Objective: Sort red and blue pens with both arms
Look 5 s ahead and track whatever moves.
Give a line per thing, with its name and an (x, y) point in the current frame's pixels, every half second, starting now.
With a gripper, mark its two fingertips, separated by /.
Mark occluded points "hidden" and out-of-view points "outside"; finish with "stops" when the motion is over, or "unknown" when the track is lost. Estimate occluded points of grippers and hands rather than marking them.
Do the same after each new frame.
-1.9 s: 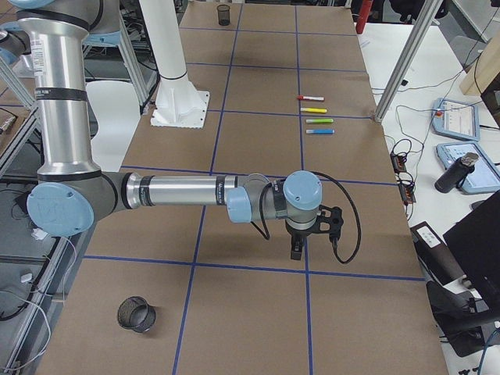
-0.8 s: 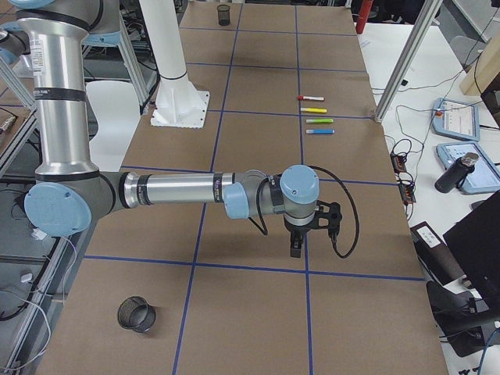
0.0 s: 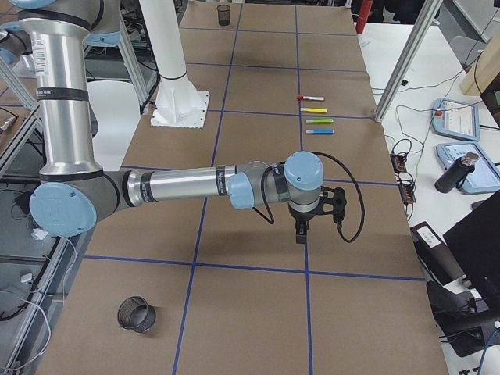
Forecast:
robot's left gripper: outside/(285, 1) outside/(296, 4) (312, 14)/(309, 21) (314, 45)/(313, 53) (314, 72)/(314, 81) (310, 86)/(310, 95) (306, 92)/(306, 100) (304, 95)/(304, 102) stops
robot's right gripper: (304, 211)/(302, 238) (301, 204)/(301, 232) (298, 197)/(299, 223) (312, 173)/(313, 196) (316, 165)/(318, 188) (318, 158)/(320, 179) (320, 151)/(321, 171) (319, 147)/(320, 167) stops

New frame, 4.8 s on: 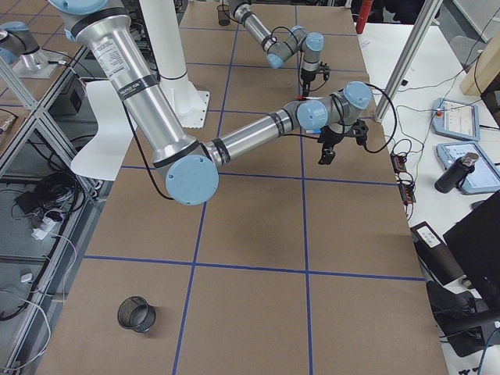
white pen with red cap: (310, 98) (312, 97) (313, 84) (314, 65) (314, 49) (312, 37) (311, 33) (311, 30) (310, 29) (308, 28) (306, 25)
robot's left gripper: (303, 98)/(303, 102) (303, 99)/(303, 100) (306, 90)/(307, 91) (307, 69)/(307, 71) (308, 53)/(308, 54) (306, 41)/(306, 42) (303, 33)/(304, 35) stops
robot's right gripper: (319, 143)/(320, 163) (319, 143)/(321, 163) (323, 138)/(325, 158) (328, 131)/(330, 148) (325, 123)/(327, 138) (322, 120)/(325, 134) (321, 122)/(322, 135) (314, 127)/(315, 137) (311, 128)/(311, 137) (310, 130)/(311, 137) (310, 133)/(310, 135)

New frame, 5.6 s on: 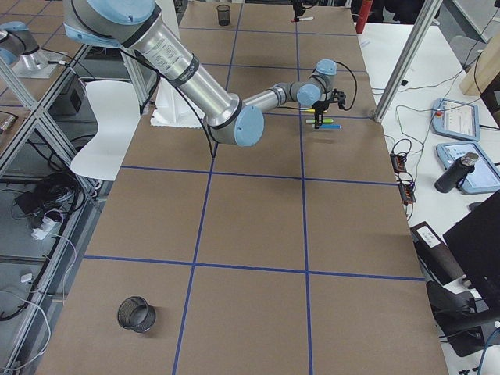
blue pen: (327, 127) (331, 126) (336, 126) (343, 144) (351, 162) (354, 176) (352, 181) (349, 187) (344, 195) (340, 204) (328, 216)
white pen with red cap: (302, 20) hidden hidden hidden hidden hidden hidden hidden hidden hidden (223, 13)
robot's left gripper: (294, 23)/(295, 24) (284, 11)/(284, 12) (268, 1)/(268, 2) outside outside outside outside (220, 1)/(222, 2) (219, 2)/(221, 3) (217, 0)/(226, 3) outside/(238, 0)
robot's right gripper: (317, 126)/(317, 128) (321, 122)/(321, 125) (324, 127)/(325, 129) (333, 143)/(334, 145) (344, 169)/(347, 171) (339, 184)/(342, 187) (337, 191)/(341, 194) (336, 191)/(339, 194) (333, 194)/(336, 196) (327, 202)/(330, 205) (320, 217)/(323, 221)

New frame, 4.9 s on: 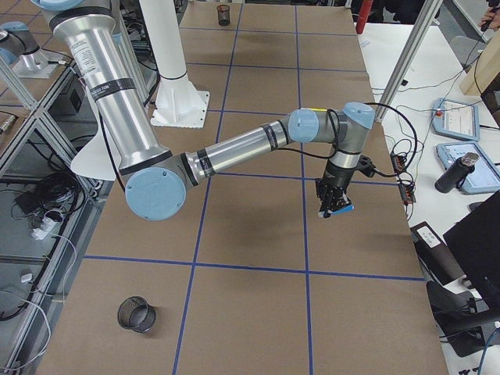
blue pen: (336, 211) (284, 243) (233, 275) (181, 307) (156, 304) (132, 301) (119, 303) (138, 318) (134, 315) stops
robot's left gripper: outside/(235, 1) outside outside outside outside outside outside outside outside outside outside
robot's right gripper: (322, 214)/(326, 217) (285, 247)/(287, 251) (223, 286)/(224, 291) (162, 302)/(161, 308) (127, 299)/(124, 305) (105, 288)/(102, 294) (104, 287)/(101, 293) (107, 284)/(98, 301) (124, 282)/(107, 316) (165, 302)/(151, 336) (219, 300)/(207, 333)

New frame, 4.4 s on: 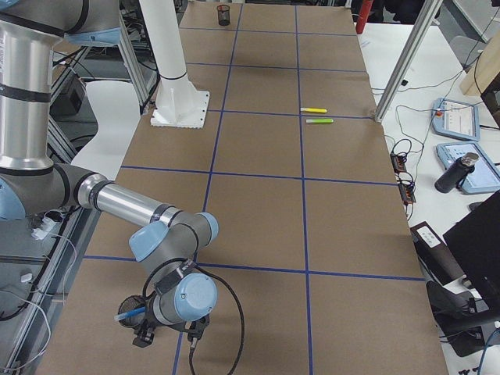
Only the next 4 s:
robot's right gripper: (153, 297)/(138, 331) (202, 306)/(190, 340) (265, 273)/(256, 304) (285, 255)/(281, 285) (296, 235)/(291, 262) (298, 227)/(293, 254) (295, 224)/(290, 251) (293, 219)/(287, 245) (292, 222)/(286, 247)

